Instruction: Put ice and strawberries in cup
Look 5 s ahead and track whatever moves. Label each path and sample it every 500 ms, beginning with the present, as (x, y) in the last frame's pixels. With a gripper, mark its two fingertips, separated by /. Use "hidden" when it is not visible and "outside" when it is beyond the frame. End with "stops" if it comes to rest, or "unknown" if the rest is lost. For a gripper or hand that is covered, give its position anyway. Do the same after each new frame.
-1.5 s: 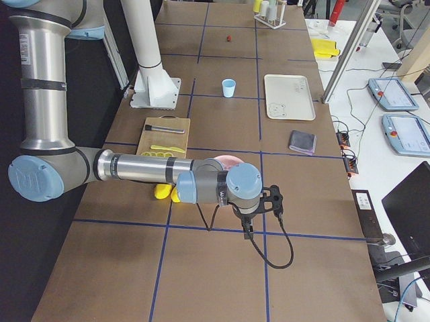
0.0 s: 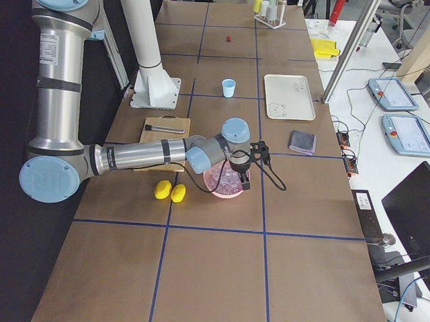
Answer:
clear ice cube: (236, 189) (236, 189) (236, 189) (236, 189) (236, 189) (236, 189) (236, 189) (237, 185) (239, 175) (241, 164) (242, 137)
robot's right gripper: (240, 170)/(245, 188) (234, 171)/(239, 185) (231, 173)/(236, 186) (231, 176)/(235, 187) (231, 178)/(234, 189) (231, 182)/(234, 192) (231, 182)/(234, 192) (232, 184)/(234, 190) (232, 182)/(234, 186) (236, 168)/(237, 172) (246, 131)/(247, 135)

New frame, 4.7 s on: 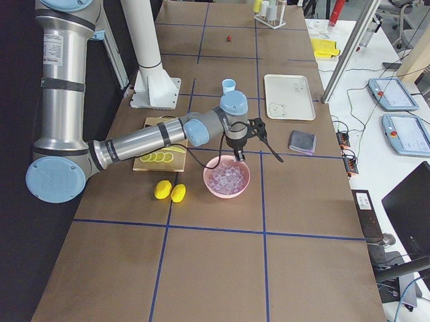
clear ice cube: (241, 160) (242, 122) (242, 87) (238, 83) (234, 79) (230, 76) (230, 77) (230, 77) hidden hidden hidden
robot's right gripper: (238, 156)/(239, 160) (248, 117)/(249, 121) (241, 84)/(242, 87) (233, 73)/(233, 76) (231, 70)/(231, 73) (231, 75)/(231, 77) (231, 76)/(231, 79) (230, 76)/(231, 79) (231, 73)/(231, 80) (233, 65)/(234, 76) (233, 65)/(236, 76)

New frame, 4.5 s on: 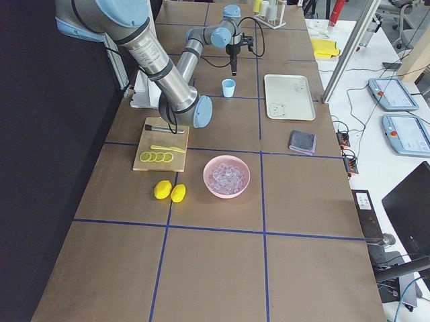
robot's right gripper: (233, 65)/(234, 75) (234, 66)/(237, 78) (236, 91)/(243, 103) (227, 122)/(235, 136) (223, 147)/(232, 162) (225, 163)/(234, 178) (224, 168)/(232, 184) (220, 171)/(228, 186) (218, 172)/(226, 188) (219, 175)/(225, 187) (220, 178)/(223, 184)

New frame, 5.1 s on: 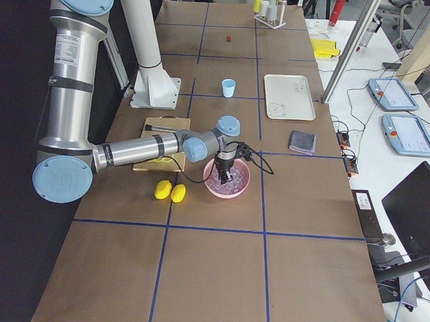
clear ice cube: (227, 182) (225, 178) (223, 170) (230, 146) (239, 117) (238, 100) (236, 84) (234, 79) (231, 80) (230, 80) hidden
robot's right gripper: (221, 179)/(223, 183) (220, 177)/(222, 180) (217, 167)/(219, 171) (222, 152)/(224, 156) (235, 118)/(237, 122) (233, 88)/(234, 92) (234, 77)/(235, 80) (232, 76)/(233, 79) (230, 79)/(230, 81) stops

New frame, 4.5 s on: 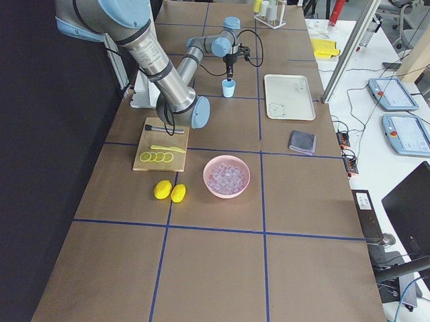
robot's right gripper: (228, 78)/(229, 81) (228, 76)/(229, 81) (228, 76)/(229, 82) (228, 76)/(229, 81) (228, 73)/(229, 81) (231, 68)/(233, 78) (236, 74)/(239, 85) (242, 94)/(249, 107) (239, 125)/(247, 140) (233, 145)/(239, 161) (234, 160)/(239, 176)

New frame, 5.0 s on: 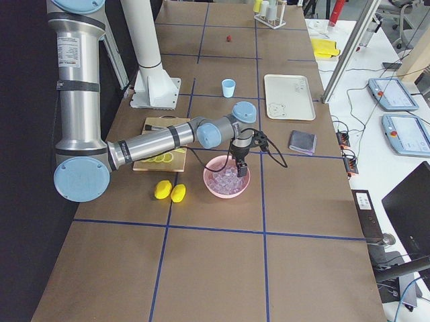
clear ice cube: (230, 176) (230, 176) (230, 176) (230, 176) (230, 176) (230, 176) (230, 175) (234, 153) (238, 130) (238, 111) (235, 97)
robot's right gripper: (234, 160)/(239, 176) (230, 161)/(235, 177) (225, 162)/(231, 178) (224, 164)/(230, 178) (224, 167)/(228, 179) (224, 168)/(228, 179) (225, 171)/(227, 175) (223, 165)/(224, 169) (229, 140)/(231, 144) (235, 98)/(236, 101) (232, 77)/(232, 80)

